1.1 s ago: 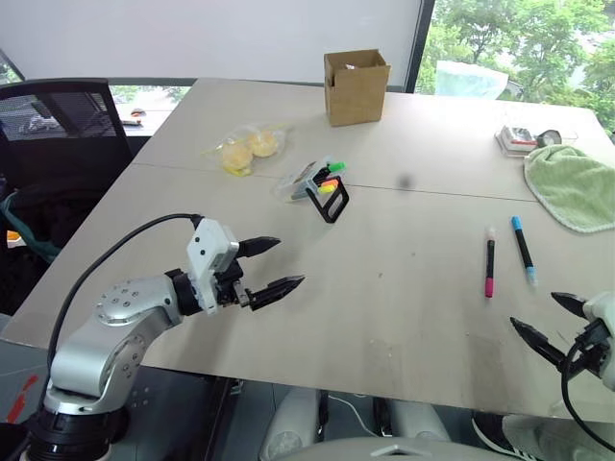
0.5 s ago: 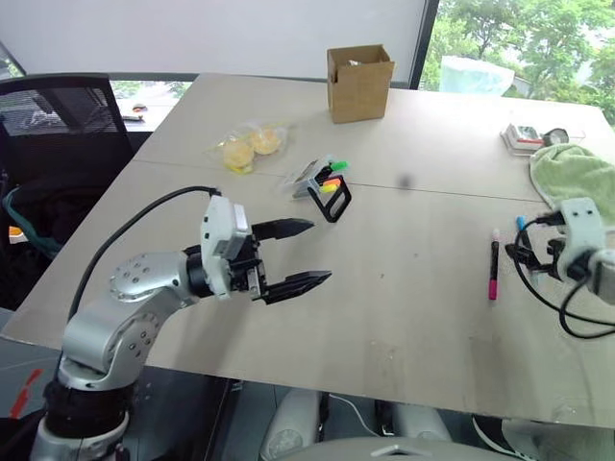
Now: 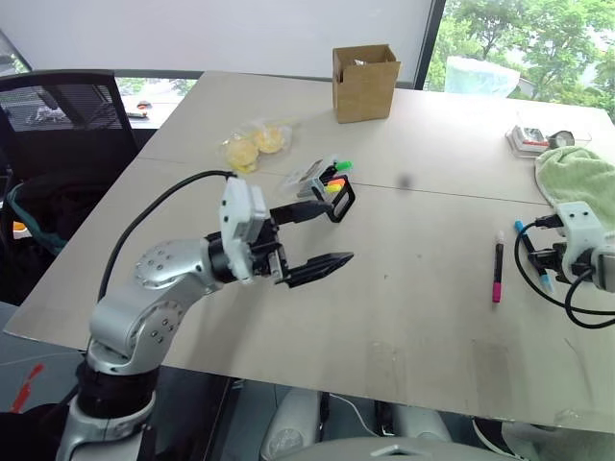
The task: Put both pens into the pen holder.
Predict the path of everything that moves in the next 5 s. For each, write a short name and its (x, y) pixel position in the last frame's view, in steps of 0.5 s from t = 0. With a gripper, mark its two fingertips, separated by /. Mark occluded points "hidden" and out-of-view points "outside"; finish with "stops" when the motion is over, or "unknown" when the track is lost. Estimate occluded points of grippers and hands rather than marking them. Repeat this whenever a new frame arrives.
black pen with blue ends: (533, 256) (424, 223) (389, 232) (362, 198) (334, 153) (331, 158) (338, 164) (325, 168) (320, 177) (318, 178) (312, 178)
black pen with pink end: (498, 267) (490, 263) (490, 263) (493, 264) (495, 266) (495, 266) (495, 266) (495, 266) (496, 266) (471, 252) (413, 226)
left gripper: (333, 206)/(354, 255) (386, 178)/(393, 179) (381, 167)/(386, 168) (365, 141)/(372, 144) (362, 110)/(369, 120) (363, 117)/(369, 127) (380, 123)/(385, 134) (358, 135)/(370, 155) (352, 174)/(370, 211) (356, 220)/(367, 252) (369, 209)/(383, 225)
right gripper: (539, 254)/(528, 256) (426, 224)/(421, 229) (396, 231)/(387, 241) (419, 219)/(397, 248) (439, 201)/(411, 242) (440, 200)/(412, 242) (440, 204)/(411, 246) (463, 210)/(429, 242) (496, 231)/(462, 252) (471, 248)/(453, 264) (420, 240)/(413, 244)

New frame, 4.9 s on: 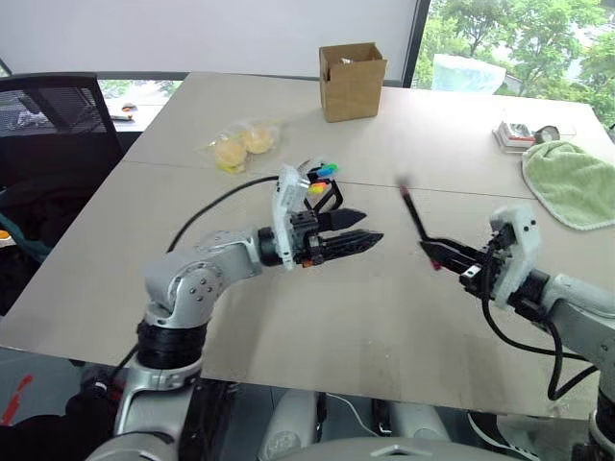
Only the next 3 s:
black pen with pink end: (419, 225) (387, 231) (361, 200) (332, 152) (325, 154) (319, 171) (312, 183)
left gripper: (367, 215)/(383, 234) (376, 185)/(383, 190) (366, 154)/(373, 159) (351, 118)/(358, 128) (346, 124)/(352, 133) (341, 143)/(351, 156) (333, 169)/(361, 203)
right gripper: (427, 239)/(419, 243) (395, 242)/(389, 249) (405, 225)/(390, 245) (433, 199)/(405, 241) (436, 201)/(407, 243) (437, 203)/(409, 246) (456, 219)/(424, 255)

